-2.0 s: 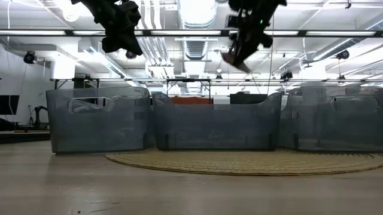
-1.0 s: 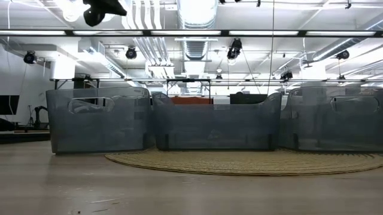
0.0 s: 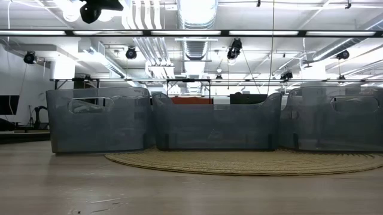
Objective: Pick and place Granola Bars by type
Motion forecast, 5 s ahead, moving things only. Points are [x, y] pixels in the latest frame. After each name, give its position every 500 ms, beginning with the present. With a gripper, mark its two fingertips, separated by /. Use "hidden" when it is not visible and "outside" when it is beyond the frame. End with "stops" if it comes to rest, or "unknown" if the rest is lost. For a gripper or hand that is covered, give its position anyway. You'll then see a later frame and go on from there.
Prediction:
red and silver wrapped granola bar: hidden hidden hidden [130, 31] [121, 67] [123, 80] [124, 83] [126, 87] [127, 90] [126, 99] [124, 119]
robot's right gripper: outside outside outside [123, 35]/[124, 38] [118, 72]/[119, 75] [125, 85]/[126, 87] [125, 85]/[126, 88] [129, 92]/[131, 93] [130, 93]/[132, 95] [131, 94]/[135, 97] [131, 93]/[138, 100]

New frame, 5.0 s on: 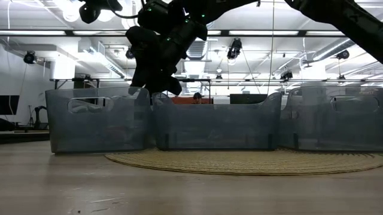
red and silver wrapped granola bar: [124, 119] [121, 132] stops
robot's left gripper: [123, 11]/[123, 11] [123, 11]/[123, 11] [123, 11]/[123, 11] [123, 11]/[123, 11] [123, 11]/[123, 11] [123, 11]/[123, 11] [125, 8]/[125, 8] [128, 3]/[128, 3] [131, 7]/[132, 1] [140, 9]/outside [132, 27]/[137, 22]
robot's right gripper: [131, 93]/[138, 100] [136, 96]/[138, 99] [138, 94]/[138, 94] [147, 19]/[147, 19] outside outside outside outside stops

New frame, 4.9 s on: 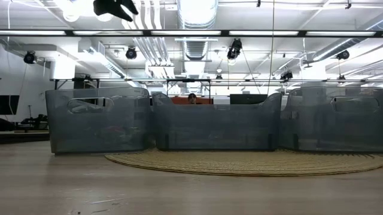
robot's left gripper: [132, 23]/[137, 17] [126, 52]/[134, 50] [119, 77]/[126, 79] [119, 100]/[126, 102] [118, 114]/[126, 115] [113, 123]/[121, 124] [119, 123]/[127, 124] [118, 123]/[126, 124] [110, 123]/[118, 124] [110, 123]/[119, 124] [116, 105]/[124, 105]

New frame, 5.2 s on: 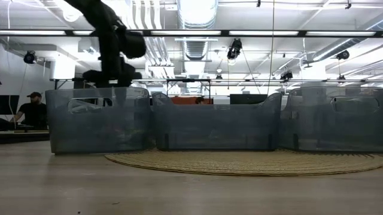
red and silver wrapped granola bar: [118, 133] [118, 133] [118, 133] [118, 133] [118, 133] [118, 133] [118, 133] [117, 133] [115, 133] [111, 132] [106, 123]
robot's left gripper: [109, 105]/[118, 105] [91, 116]/[102, 116] [85, 128]/[96, 129] [95, 133]/[105, 133] [99, 136]/[109, 137] [93, 134]/[103, 136] [96, 131]/[106, 133] [95, 132]/[104, 134] [98, 140]/[98, 140] [93, 137]/[93, 137] [94, 111]/[94, 111]

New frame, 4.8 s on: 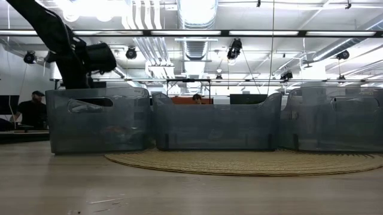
red and silver wrapped granola bar: [107, 130] [106, 114] [116, 88] [125, 118] [116, 134] [108, 139] stops
robot's left gripper: [91, 124]/[91, 124] [99, 93]/[99, 93] [116, 62]/[116, 62] [125, 12]/[125, 12] [130, 13]/[130, 13] [123, 20]/[123, 20] [123, 15]/[123, 15] [130, 7]/[130, 7] [138, 16]/[138, 16] [142, 31]/[142, 31] [143, 39]/[143, 38]

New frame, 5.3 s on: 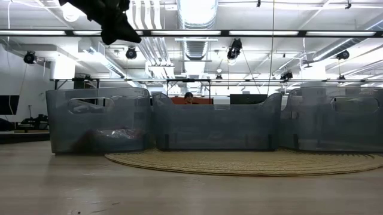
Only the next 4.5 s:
robot's right gripper: outside outside outside outside outside outside outside outside [210, 28]/[210, 28] [203, 64]/[203, 64]

